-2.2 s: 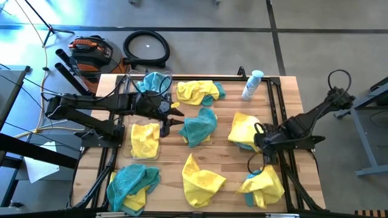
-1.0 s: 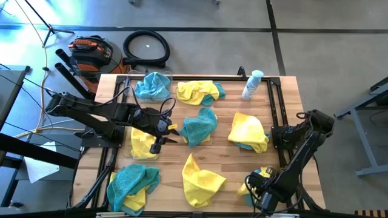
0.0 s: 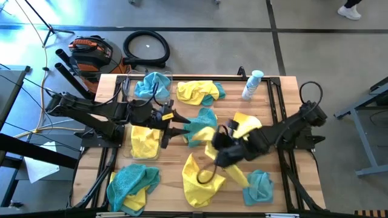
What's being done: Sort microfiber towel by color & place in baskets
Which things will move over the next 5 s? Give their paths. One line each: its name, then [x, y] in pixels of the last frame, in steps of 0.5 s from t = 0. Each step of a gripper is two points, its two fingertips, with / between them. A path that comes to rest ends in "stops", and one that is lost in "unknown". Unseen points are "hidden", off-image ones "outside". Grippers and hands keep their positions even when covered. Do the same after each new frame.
yellow microfiber towel: [220, 154] [211, 144] [201, 133] [186, 122] [152, 113] [142, 122] [139, 132] [139, 136] stops
robot's left gripper: [191, 123]/[190, 131] [196, 121]/[196, 132] [196, 116]/[198, 125] [186, 110]/[186, 110] [142, 97]/[142, 97] [136, 110]/[136, 110] [149, 127]/[149, 127] [147, 136]/[149, 140] [145, 137]/[147, 142] [142, 131]/[144, 136] [145, 126]/[146, 131]
robot's right gripper: [214, 140]/[214, 140] [193, 129]/[193, 129] [196, 119]/[196, 119] [201, 115]/[202, 109] [208, 113]/[211, 107] [208, 105]/[213, 100] [206, 107]/[211, 102] [203, 109]/[208, 104] stops

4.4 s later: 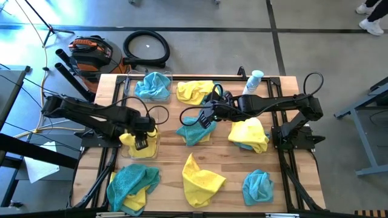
robot's left gripper: [144, 133]/[145, 138] [145, 127]/[146, 132] [146, 132]/[147, 136] [143, 128]/[144, 133] [131, 132]/[132, 137] [135, 139]/[136, 143] [136, 132]/[137, 137] [140, 130]/[142, 134] [135, 151]/[138, 155] [129, 172]/[134, 175] [136, 180]/[140, 184]
robot's right gripper: [203, 109]/[209, 105] [205, 110]/[210, 105] [205, 113]/[210, 108] [205, 112]/[210, 107] [205, 112]/[210, 107] [205, 110]/[211, 105] [207, 113]/[212, 108] [217, 142]/[220, 137] [227, 151]/[229, 148] stops

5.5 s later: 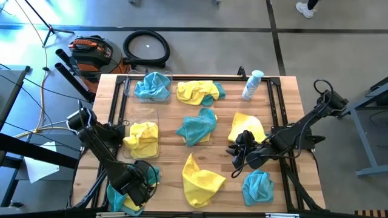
teal microfiber towel: [130, 183] [135, 180] [151, 128] [142, 91] [141, 83] [144, 84] [146, 85] [147, 87] stops
robot's left gripper: [137, 180]/[137, 181] [141, 167]/[141, 168] [148, 115]/[148, 115] [132, 71]/[132, 71] [129, 67]/[129, 67] [136, 73]/[136, 73] [139, 83]/[139, 83] [137, 90]/[137, 90] [139, 90]/[140, 91] [137, 84]/[139, 87] [145, 81]/[148, 84]
robot's right gripper: [227, 151]/[229, 147] [227, 151]/[229, 147] [226, 148]/[228, 145] [225, 139]/[227, 136] [223, 131]/[226, 129] [223, 129]/[226, 127] [222, 129]/[225, 127] [222, 128]/[225, 126] [222, 125]/[225, 123] stops

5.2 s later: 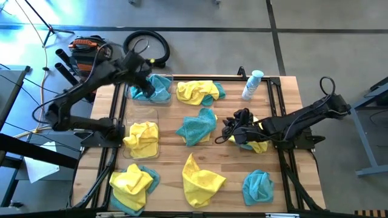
yellow microfiber towel: [248, 131] [248, 131] [249, 132] [251, 133] [244, 126] [203, 124] [153, 124] [145, 132] [142, 136] stops
robot's left gripper: [151, 85]/[153, 88] [167, 109]/[168, 112] [171, 118]/[172, 121] [172, 117]/[173, 120] [170, 116]/[171, 120] [152, 103]/[153, 106] [139, 91]/[142, 94] [132, 86]/[134, 89] [133, 90]/[135, 94] [139, 104]/[140, 108] [143, 125]/[143, 127]
robot's right gripper: [223, 120]/[226, 118] [229, 119]/[234, 115] [250, 133]/[256, 129] [255, 133]/[255, 133] [250, 117]/[250, 117] [213, 113]/[213, 113] [158, 114]/[158, 114] [138, 121]/[138, 121] [141, 132]/[141, 131] [149, 131]/[153, 124] [180, 134]/[184, 128]

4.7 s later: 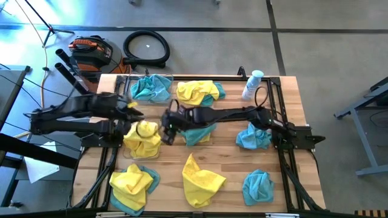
robot's left gripper: [144, 115]/[144, 118] [142, 128]/[143, 129] [146, 133]/[146, 133] [147, 133]/[147, 133] [146, 134]/[146, 134] [144, 133]/[144, 133] [147, 129]/[147, 129] [145, 140]/[145, 140] [145, 139]/[145, 139] [150, 133]/[150, 133] [158, 140]/[158, 140]
robot's right gripper: [165, 131]/[169, 125] [189, 134]/[192, 131] [197, 139]/[197, 138] [199, 144]/[199, 144] [203, 158]/[203, 158] [220, 148]/[220, 148] [226, 139]/[226, 139] [227, 139]/[227, 139] [228, 137]/[228, 137] [227, 137]/[227, 137] [214, 137]/[214, 137]

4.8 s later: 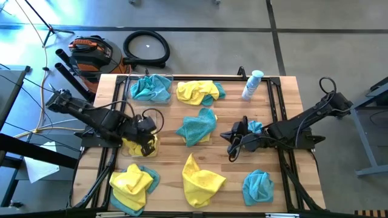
teal microfiber towel: [198, 127] [198, 127] [198, 127] [197, 127] [197, 123] [196, 126] [192, 127] [182, 110] [166, 89] [159, 89] [153, 88]
robot's left gripper: [154, 137]/[154, 137] [160, 143]/[160, 143] [161, 139]/[161, 139] [163, 138]/[163, 138] [168, 127]/[170, 132] [182, 115]/[185, 126] [200, 117]/[203, 128] [197, 108]/[198, 108] [167, 74]/[167, 74] [163, 82]/[163, 82] [163, 86]/[164, 88]
robot's right gripper: [220, 135]/[220, 135] [209, 133]/[209, 132] [205, 124]/[208, 119] [203, 126]/[206, 122] [206, 122]/[206, 121] [203, 119]/[203, 119] [200, 123]/[200, 123] [200, 114]/[201, 111] [204, 102]/[207, 96] [205, 96]/[209, 91] [208, 97]/[212, 93]

